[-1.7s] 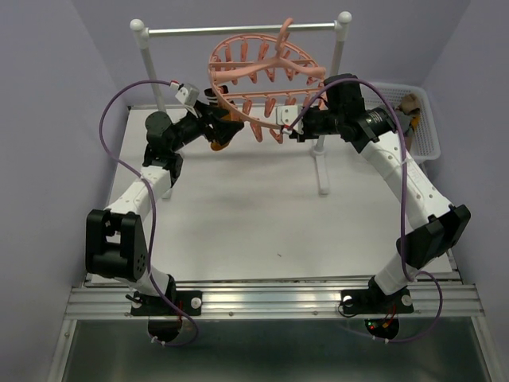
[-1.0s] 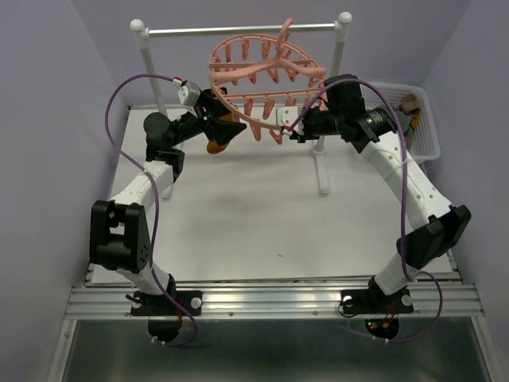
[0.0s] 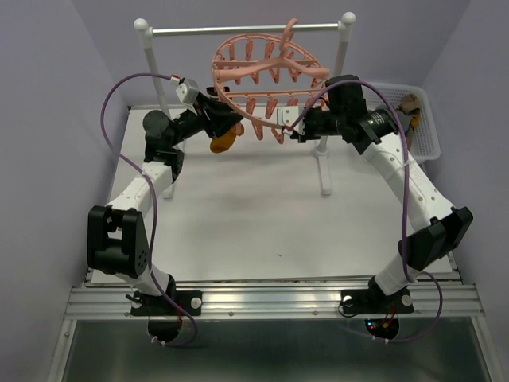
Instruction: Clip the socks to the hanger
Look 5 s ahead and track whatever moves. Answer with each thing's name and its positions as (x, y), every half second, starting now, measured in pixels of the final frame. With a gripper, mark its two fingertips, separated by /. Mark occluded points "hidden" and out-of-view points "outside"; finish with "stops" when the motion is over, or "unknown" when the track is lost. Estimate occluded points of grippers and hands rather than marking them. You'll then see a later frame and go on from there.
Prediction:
orange sock with striped cuff: (224, 122) (225, 127) (225, 130) (222, 131) stops
robot's left gripper: (237, 107)/(242, 114) (237, 107)/(246, 112) (242, 118)/(252, 122) (241, 122)/(250, 126) (230, 119)/(253, 131) (214, 133)/(235, 145) (227, 129)/(245, 144) (232, 117)/(249, 131) (239, 115)/(254, 128) (239, 115)/(253, 125) (242, 117)/(252, 124)
robot's right gripper: (289, 129)/(289, 123) (288, 130)/(293, 99) (251, 144)/(257, 115) (257, 128)/(259, 121) stops

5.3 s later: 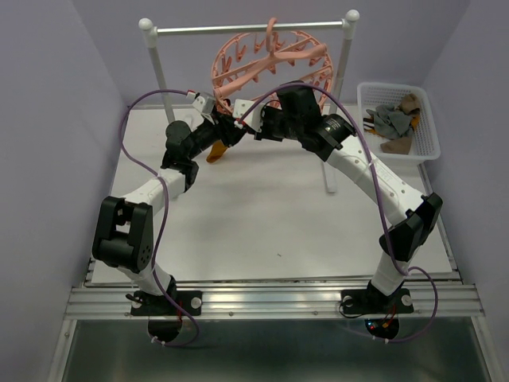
robot's left gripper: (245, 119)/(251, 123) (244, 118)/(253, 124) (242, 115)/(254, 123) (241, 119)/(257, 133) (240, 124)/(256, 139) (241, 120)/(257, 136) (243, 111)/(254, 126) (248, 114)/(256, 125) (247, 112)/(254, 122) (246, 108)/(252, 118) (246, 108)/(251, 115)

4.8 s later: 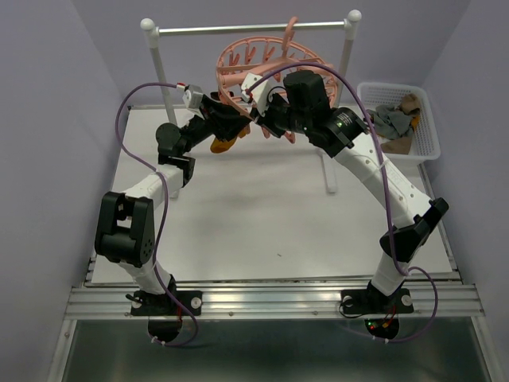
orange sock with striped cuff: (227, 125) (228, 124) (227, 122) hidden hidden hidden (233, 143) stops
grey sock: (395, 123) (395, 123) (395, 123) (395, 123) (395, 123) (395, 123) (395, 123) hidden hidden hidden (375, 123)
robot's left gripper: (246, 108)/(251, 116) (246, 108)/(249, 112) (247, 109)/(250, 113) (258, 120)/(263, 123) (261, 123)/(265, 125) (262, 123)/(267, 125) (262, 123)/(268, 125) (263, 123)/(268, 125) (264, 124)/(269, 126) stops
robot's right gripper: (257, 119)/(260, 115) (257, 116)/(259, 112) (259, 116)/(261, 111) (268, 138)/(291, 116) (353, 103)/(388, 105) (384, 110)/(410, 118) (372, 113)/(391, 112) (367, 115)/(378, 113) (379, 110)/(379, 110) (380, 109)/(380, 109) (381, 98)/(381, 98)

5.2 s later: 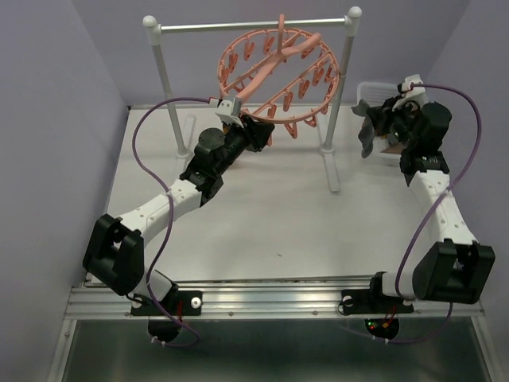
pink round clip hanger: (278, 76) (278, 78) (274, 78) (267, 76) (261, 74) (260, 74) (260, 74) (260, 74) (255, 77) (259, 80) (258, 80)
orange sock with striped cuff: (232, 140) (232, 141) hidden hidden hidden hidden hidden hidden (237, 156) (220, 156) hidden
grey sock: (366, 128) (308, 166) (286, 176) (284, 173) (283, 169) (281, 168) (279, 167) (278, 165) (264, 154) (246, 173) (230, 159)
robot's left gripper: (267, 124)/(273, 125) (271, 127)/(276, 127) (271, 127)/(276, 126) (268, 123)/(274, 122) (269, 123)/(275, 122) (269, 123)/(274, 122) (269, 123)/(275, 121) (260, 127)/(283, 120) (248, 122)/(272, 113) (219, 111)/(241, 99) (205, 104)/(227, 91)
robot's right gripper: (365, 109)/(365, 109) (302, 156)/(302, 156) (282, 157)/(282, 157) (287, 150)/(287, 150) (283, 149)/(283, 149) (279, 147)/(279, 147) (278, 143)/(278, 143) (274, 143)/(276, 142) (265, 151)/(292, 136) (271, 151)/(298, 137) (264, 133)/(289, 109)

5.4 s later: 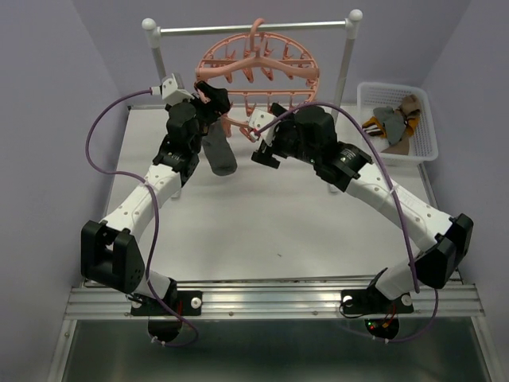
pink round clip hanger: (258, 80) (259, 82) (259, 83) (260, 81) (264, 80) (266, 79) (276, 82) (279, 82) (280, 79) stops
orange sock with striped cuff: hidden (209, 130) (207, 126) (207, 116) (212, 114) (216, 106) (231, 105) (236, 99) (243, 95) (247, 92) (250, 89)
grey sock: (218, 149) (221, 151) (220, 153) (221, 146) (228, 145) (217, 144) (222, 137) (229, 129) (228, 122) (228, 119) (230, 115)
robot's left gripper: (203, 103)/(225, 90) (200, 100)/(223, 88) (186, 104)/(213, 97) (205, 132)/(229, 136) (216, 128)/(237, 128) (209, 114)/(231, 112) (205, 110)/(228, 107) (205, 107)/(229, 104) (197, 112)/(223, 109) (202, 123)/(228, 119) (219, 117)/(245, 114)
robot's right gripper: (257, 147)/(269, 118) (257, 129)/(261, 114) (254, 126)/(256, 116) (251, 130)/(258, 112) (251, 131)/(260, 111) (251, 134)/(261, 107) (261, 128)/(271, 101) (273, 124)/(276, 114) (269, 121)/(272, 114) stops

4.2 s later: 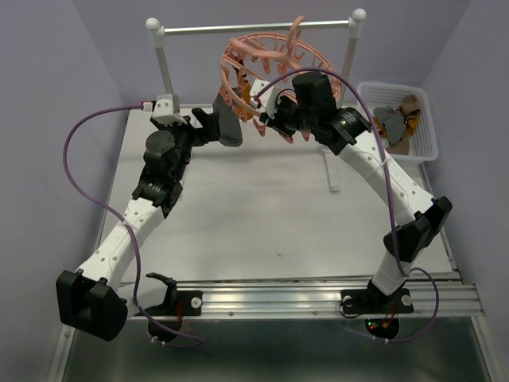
orange sock with striped cuff: (246, 94) (248, 91) (251, 87) stops
grey sock: (227, 121) (229, 117) (231, 113) (233, 111) (235, 109) (236, 108) (236, 108) (236, 107) (236, 108) (235, 108) (238, 112)
robot's left gripper: (190, 116)/(217, 113) (214, 123)/(241, 120) (223, 113)/(249, 112) (229, 109)/(253, 109) (231, 105)/(254, 107) (225, 107)/(247, 119) (231, 101)/(250, 118) (237, 101)/(248, 119) (241, 100)/(249, 117) (248, 102)/(255, 118) (251, 102)/(257, 117)

